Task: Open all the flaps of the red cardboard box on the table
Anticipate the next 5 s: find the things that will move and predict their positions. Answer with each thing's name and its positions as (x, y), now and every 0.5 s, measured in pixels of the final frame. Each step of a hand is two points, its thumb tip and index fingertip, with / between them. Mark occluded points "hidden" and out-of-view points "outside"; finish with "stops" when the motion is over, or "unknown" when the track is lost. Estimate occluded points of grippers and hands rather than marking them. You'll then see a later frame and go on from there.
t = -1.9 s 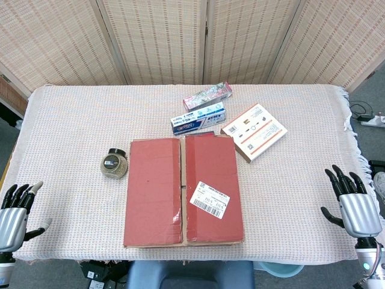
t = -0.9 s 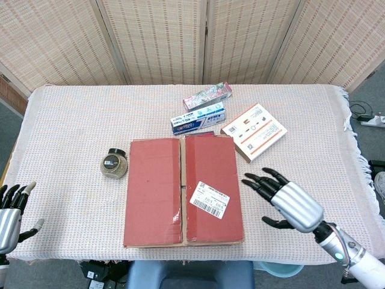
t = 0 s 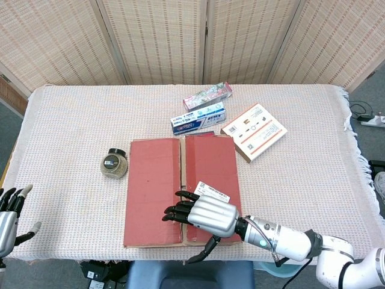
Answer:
left robot hand: (40, 223)/(31, 186) (38, 223)/(30, 187) (38, 221)/(29, 183) (42, 211)/(35, 173) (58, 200)/(56, 163) (101, 196)/(111, 161) (146, 213)/(162, 179) (172, 226)/(185, 193) (187, 235)/(194, 203) (174, 232)/(177, 201) (148, 223)/(148, 193)
right robot hand: (188, 261)/(162, 219) (182, 249)/(170, 217) (185, 240)/(179, 209) (204, 229)/(202, 196) (235, 218)/(237, 184) (278, 207)/(283, 179) (293, 205)/(297, 179) (297, 202)/(301, 178) (301, 201)/(306, 178) stops

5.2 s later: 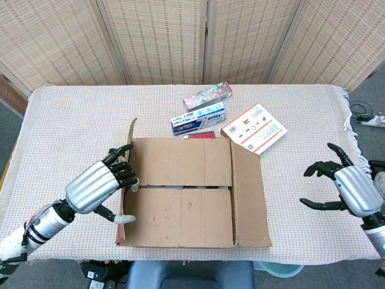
left robot hand: (135, 219)/(135, 190) (106, 201)/(105, 176) (98, 192)/(97, 167) (103, 196)/(104, 164) (105, 200)/(106, 167) (107, 199)/(107, 166) (108, 198)/(108, 166) (111, 202)/(112, 169) (117, 210)/(121, 175) (123, 205)/(128, 173) (135, 205)/(145, 178)
right robot hand: (300, 199)/(304, 175) (294, 200)/(298, 174) (272, 205)/(271, 172) (235, 205)/(225, 165) (204, 195)/(189, 155) (200, 189)/(186, 149) (205, 170)/(192, 130) (216, 133)/(206, 92) (234, 110)/(230, 67) (241, 125)/(237, 81) (260, 155)/(254, 113)

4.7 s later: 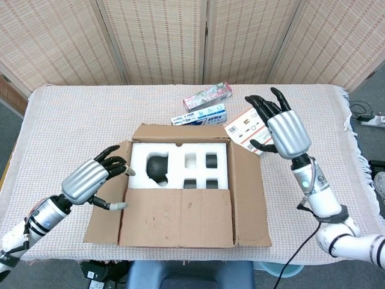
left robot hand: (127, 205)/(134, 175) (141, 205)/(152, 180) (148, 208)/(156, 187) (150, 208)/(160, 188) (140, 208)/(156, 185) (128, 213)/(148, 186) (115, 201)/(135, 171) (100, 181)/(116, 153) (89, 165)/(99, 142) (85, 164)/(90, 143) (63, 168)/(59, 146)
right robot hand: (251, 141)/(245, 98) (265, 165)/(259, 123) (270, 165)/(266, 123) (272, 167)/(270, 125) (265, 180)/(260, 137) (246, 209)/(232, 168) (244, 239)/(218, 196) (254, 264)/(217, 221) (262, 280)/(220, 240) (261, 261)/(230, 219) (287, 217)/(276, 174)

